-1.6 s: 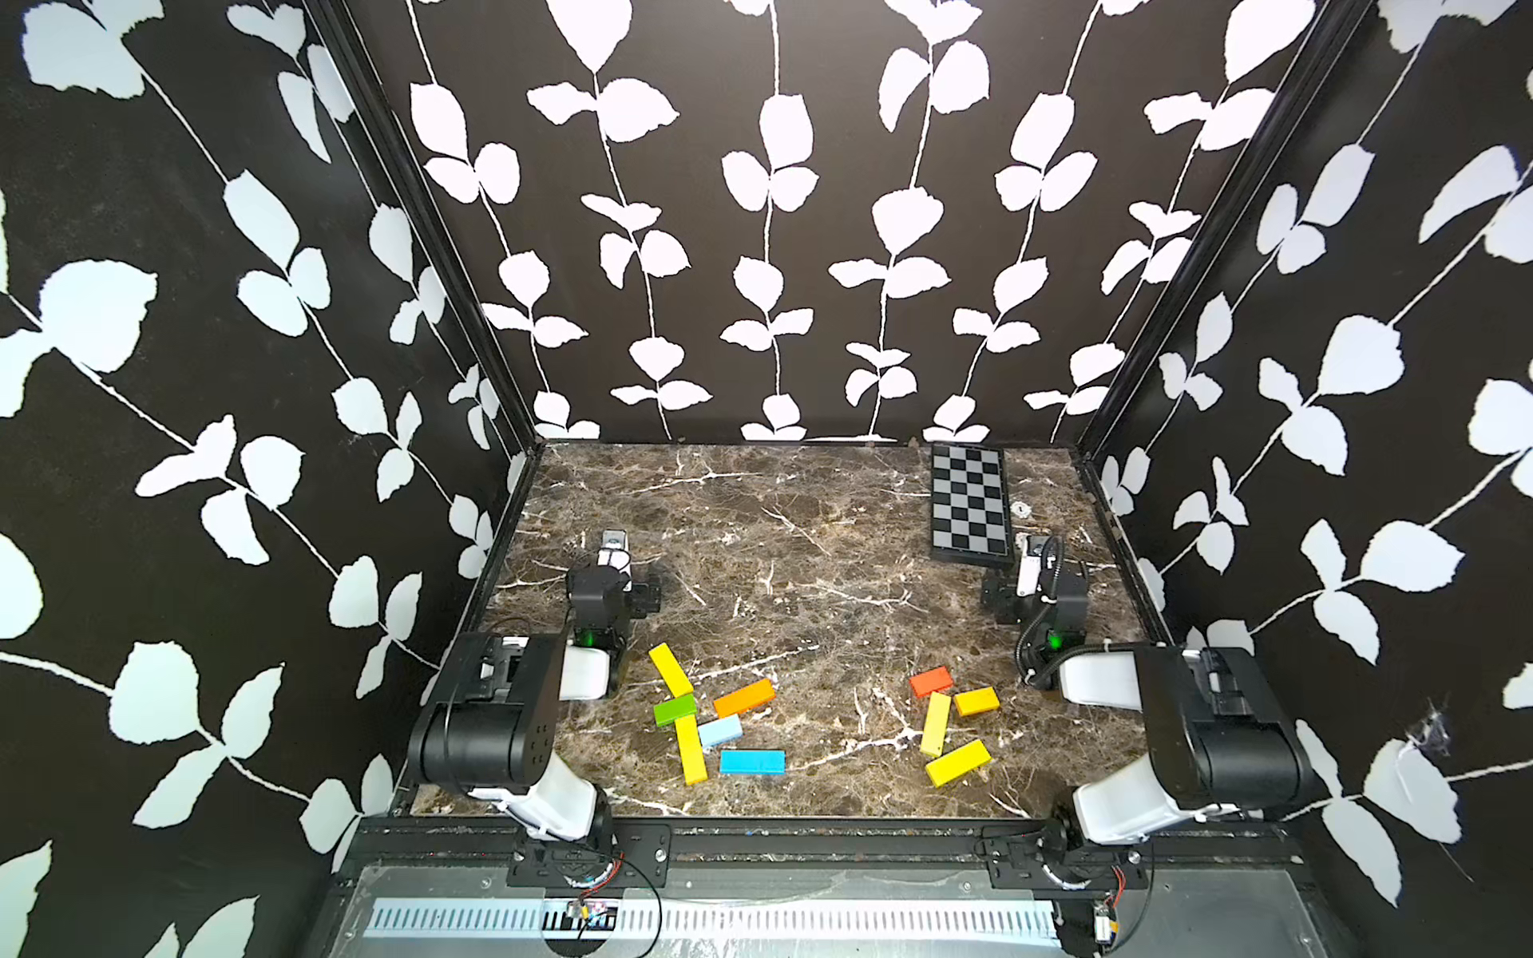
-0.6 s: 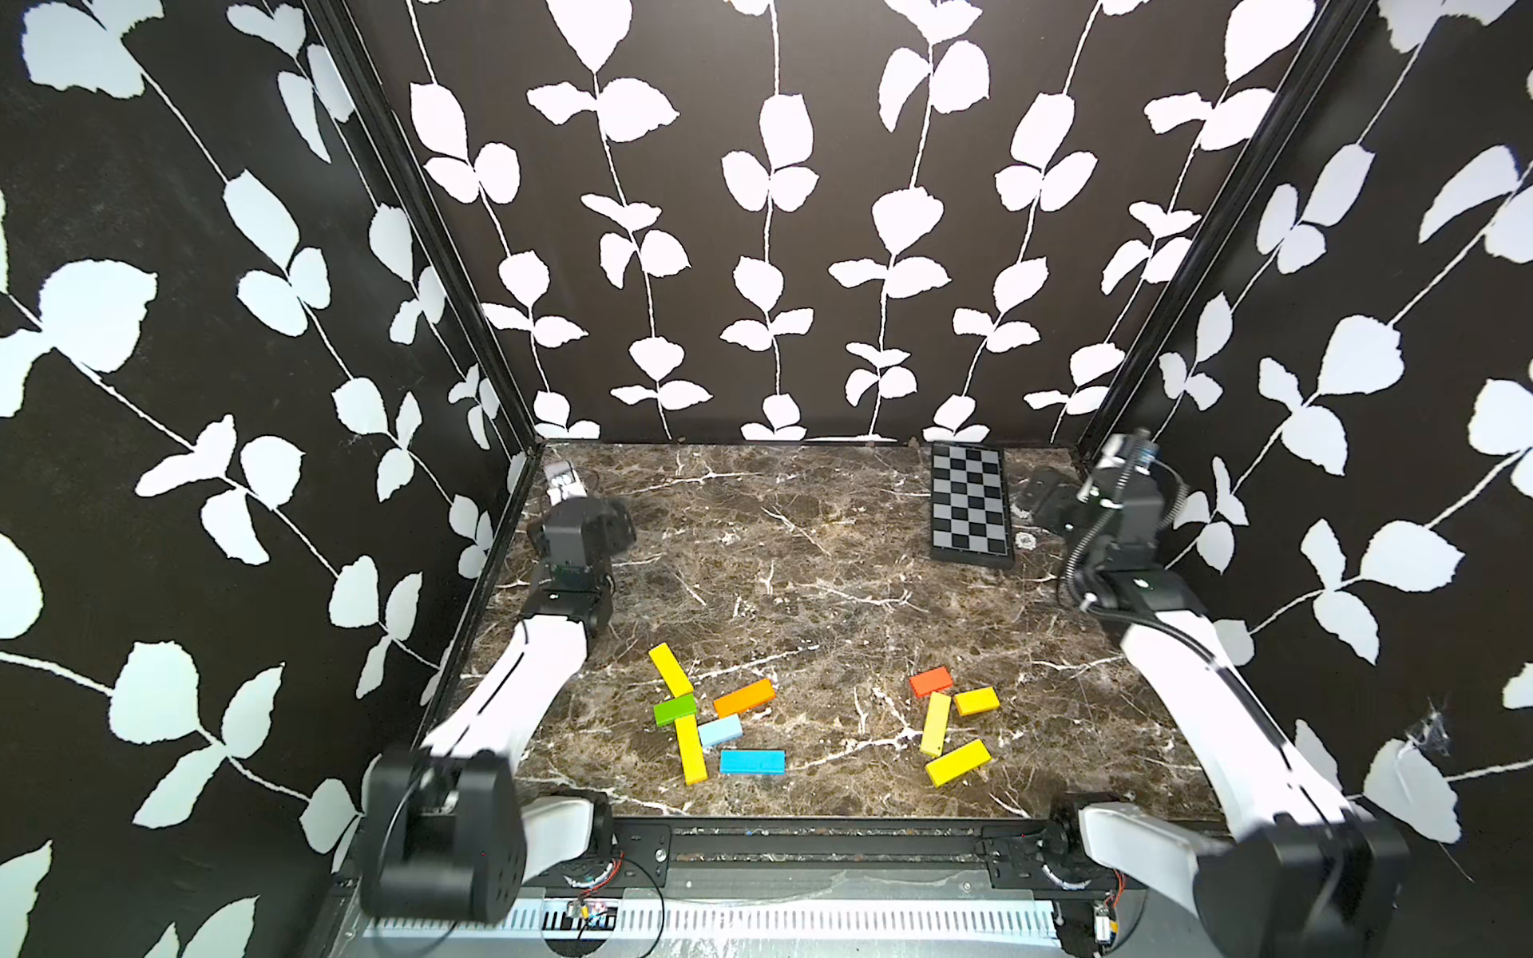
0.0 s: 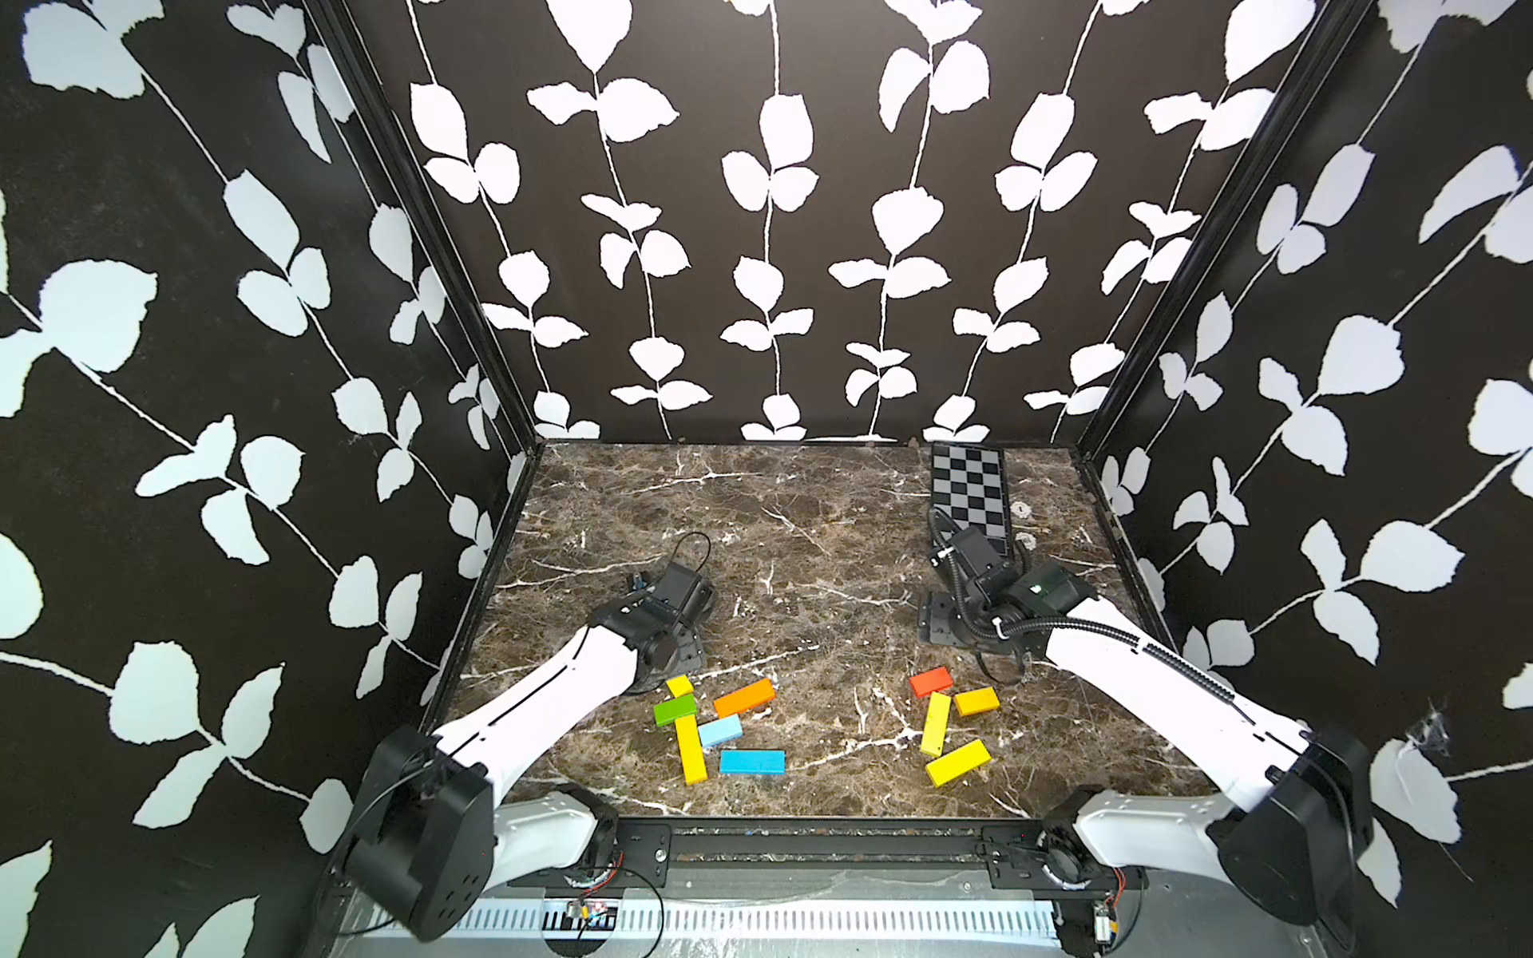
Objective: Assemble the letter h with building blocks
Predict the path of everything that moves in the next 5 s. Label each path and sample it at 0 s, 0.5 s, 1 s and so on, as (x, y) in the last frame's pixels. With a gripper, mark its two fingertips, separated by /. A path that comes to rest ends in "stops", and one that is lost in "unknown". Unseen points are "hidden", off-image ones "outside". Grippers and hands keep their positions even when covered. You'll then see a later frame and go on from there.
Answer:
long yellow block: (671, 671) (682, 655) (692, 640) (764, 599) (780, 596) stops
robot's left gripper: (642, 668)/(685, 654) (652, 677)/(680, 664) (674, 651)/(688, 647) (775, 565)/(788, 565) (775, 587)/(788, 587) (781, 588)/(794, 587) (773, 588)/(802, 587) (776, 589)/(796, 588) (774, 589)/(801, 589) (719, 519)/(760, 519) (633, 682)/(674, 672)
robot's right gripper: (921, 625)/(970, 632) (910, 634)/(945, 638) (915, 632)/(944, 635) (924, 629)/(952, 634) (918, 632)/(946, 637) (914, 633)/(946, 639) (909, 632)/(951, 640) (911, 635)/(954, 644) (912, 639)/(955, 648) (884, 667)/(934, 668) (783, 695)/(829, 678)

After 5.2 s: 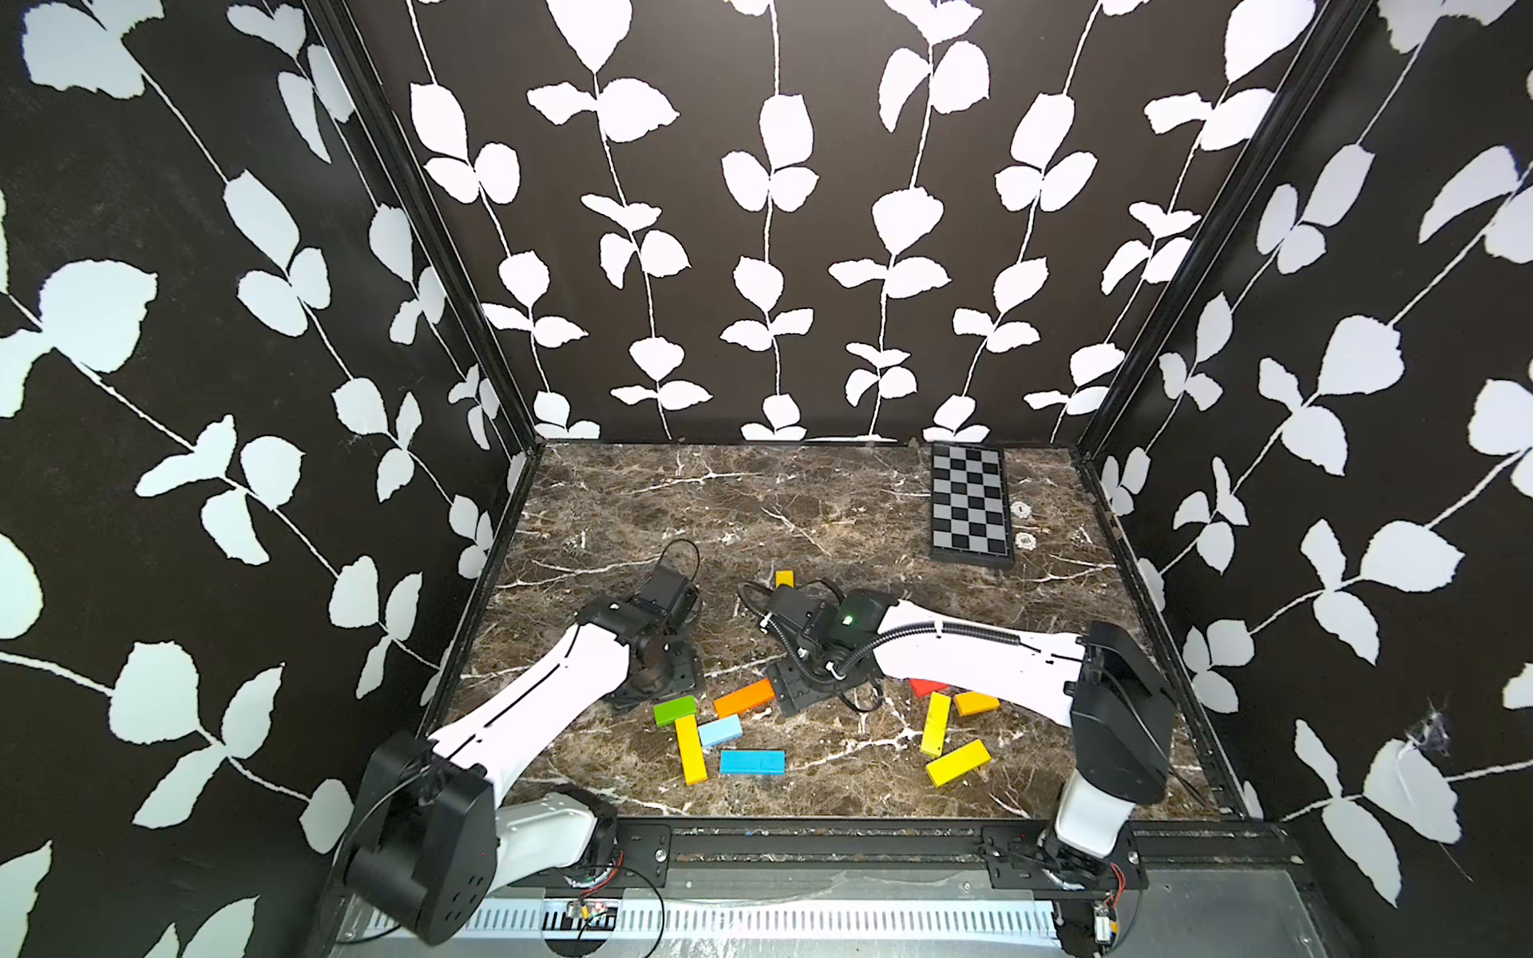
green block: (675, 709) (675, 709) (672, 705) (707, 687) (761, 661) (801, 642) (802, 642) (802, 645) (802, 647) (797, 642) (795, 636)
robot's left gripper: (640, 700)/(691, 686) (652, 722)/(699, 708) (655, 724)/(696, 711) (668, 684)/(703, 676) (780, 640)/(812, 643) (767, 627)/(823, 632) (656, 581)/(715, 578) (659, 598)/(720, 597) (669, 603)/(726, 601) stops
robot's right gripper: (782, 698)/(828, 679) (824, 681)/(873, 671) (834, 675)/(883, 669) (839, 669)/(887, 666) (894, 648)/(942, 660) (883, 648)/(942, 663) (793, 631)/(851, 638) (780, 648)/(831, 650) (779, 648)/(826, 650) (778, 643)/(811, 641) (779, 636)/(811, 634)

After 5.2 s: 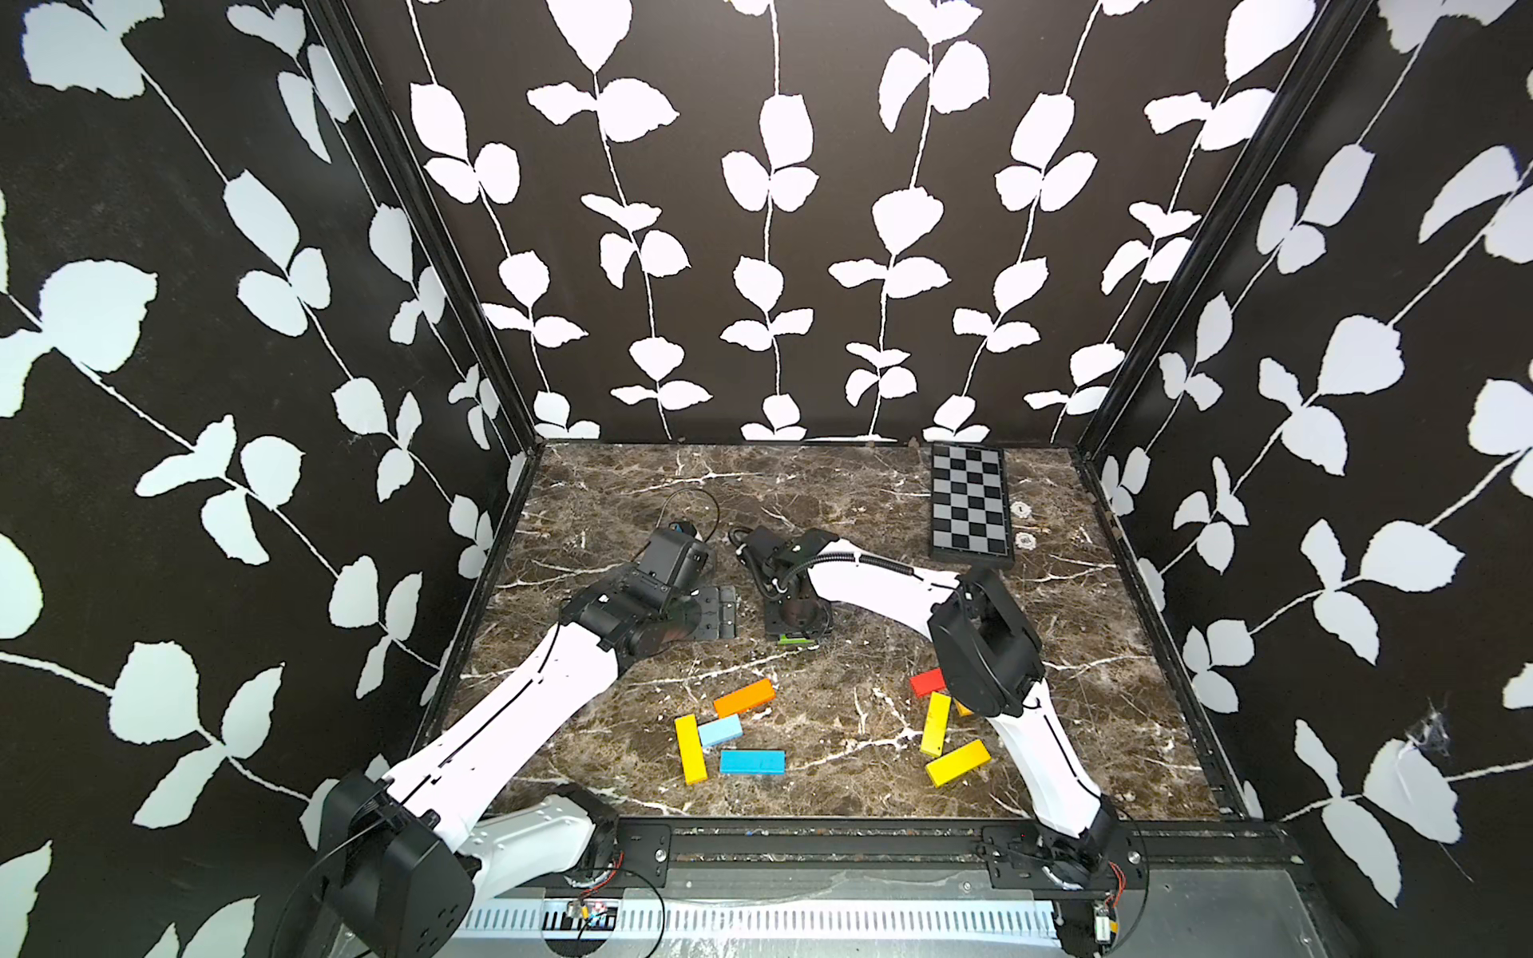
robot's left gripper: (679, 610)/(731, 609) (683, 612)/(734, 611) (683, 613)/(735, 613) (684, 617)/(735, 617) (682, 619)/(736, 620) (683, 619)/(737, 619) (663, 635)/(719, 631) (595, 686)/(649, 661) (572, 713)/(622, 677) (540, 728)/(586, 683) (546, 717)/(591, 675)
robot's right gripper: (778, 635)/(811, 633) (780, 626)/(811, 626) (778, 624)/(813, 624) (778, 624)/(811, 625) (773, 623)/(809, 624) (768, 623)/(809, 624) (755, 620)/(811, 617) (706, 711)/(755, 687) (707, 757)/(753, 731) stops

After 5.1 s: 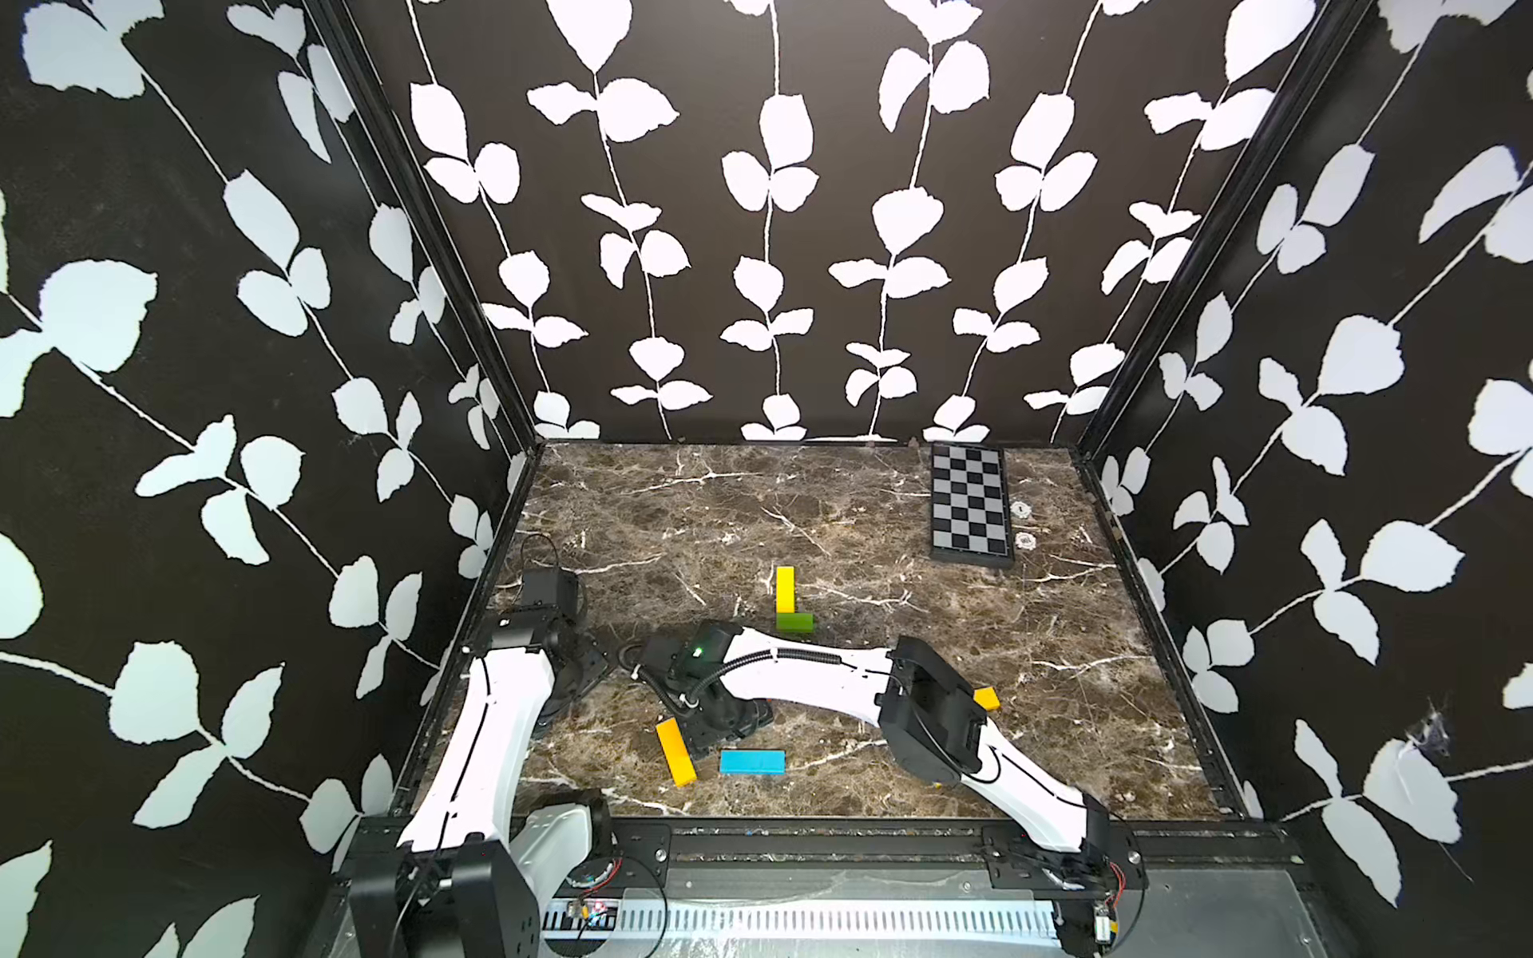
small light blue block: (721, 728) (721, 728) (723, 728) (733, 730) (748, 735) (752, 732) (759, 723) (824, 680) hidden (849, 677) (847, 676)
robot's left gripper: (550, 716)/(594, 675) (542, 711)/(589, 671) (528, 712)/(577, 669) (536, 718)/(584, 677) (543, 722)/(590, 681) (548, 717)/(592, 678) (548, 715)/(590, 678) (584, 686)/(625, 660) (612, 672)/(651, 650) (612, 667)/(654, 645) (630, 648)/(674, 632)
robot's right gripper: (712, 748)/(756, 726) (703, 743)/(754, 719) (699, 732)/(752, 712) (710, 733)/(748, 719) (725, 753)/(767, 725) (739, 747)/(766, 726) (747, 739)/(758, 728) (816, 678)/(831, 674) (846, 700)/(886, 690) (835, 669)/(892, 671) (820, 647)/(873, 663)

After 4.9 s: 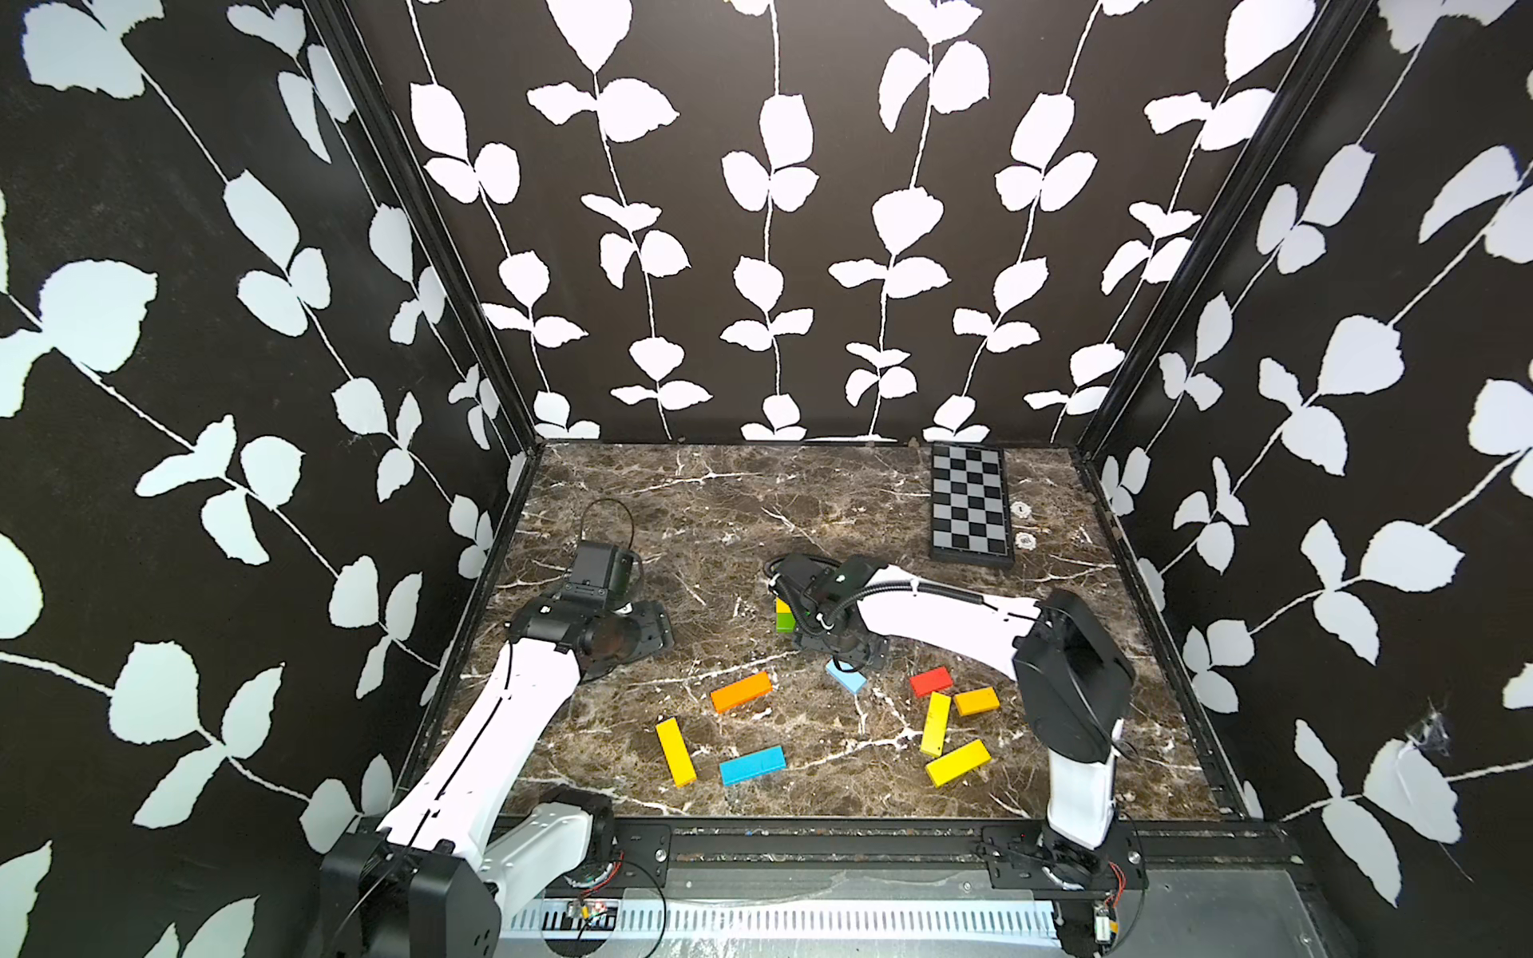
small light blue block: (846, 675) (850, 680) hidden hidden hidden (850, 627) (848, 627) (844, 627) (839, 627) stops
robot's right gripper: (815, 640)/(869, 656) (830, 666)/(876, 684) (834, 674)/(870, 686) (834, 681)/(875, 693) (841, 648)/(875, 653) (828, 629)/(861, 628) (827, 619)/(878, 624) (823, 613)/(871, 626) (808, 613)/(853, 628) stops

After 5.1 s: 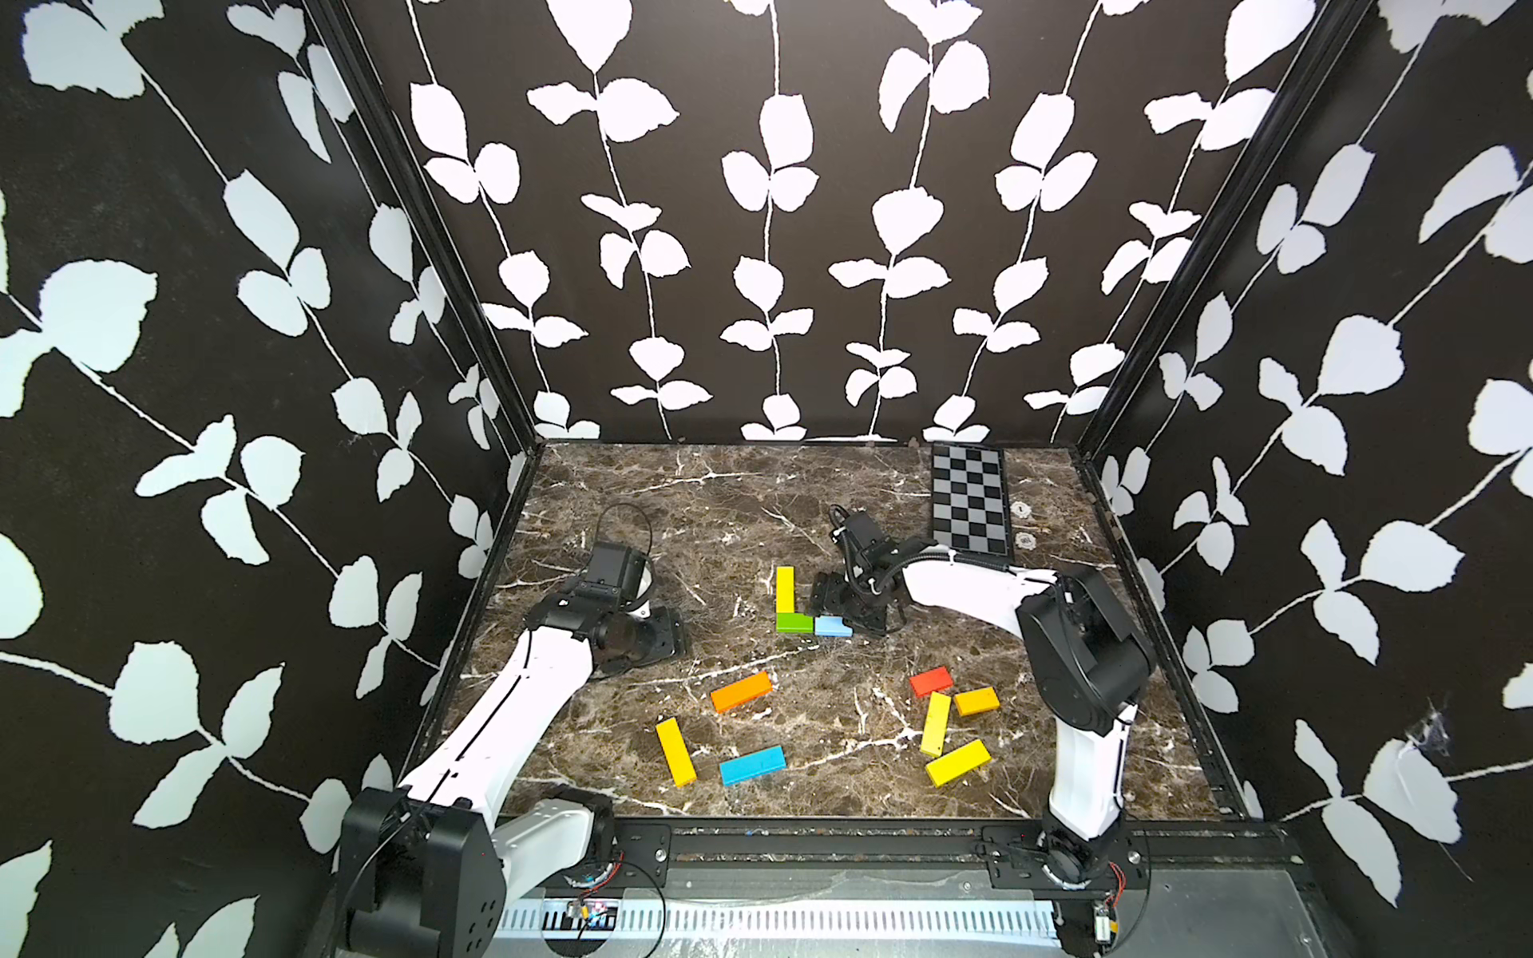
long orange block: (743, 692) (743, 692) (743, 692) (743, 692) (743, 692) (744, 691) (747, 691) (763, 692) (789, 684) (790, 675) (789, 665)
robot's left gripper: (649, 654)/(689, 643) (650, 656)/(691, 645) (651, 656)/(691, 645) (651, 658)/(691, 648) (632, 707)/(675, 695) (586, 680)/(635, 655) (576, 694)/(624, 666) (588, 699)/(634, 676) (623, 682)/(667, 667) (634, 675)/(677, 663) (631, 672)/(674, 661)
robot's right gripper: (804, 614)/(847, 630) (804, 614)/(845, 629) (804, 613)/(846, 628) (804, 612)/(848, 627) (769, 635)/(819, 623) (737, 716)/(769, 670) (730, 714)/(751, 679) (752, 709)/(762, 698) (783, 683)/(799, 681) (779, 675)/(802, 674) (779, 666)/(794, 666)

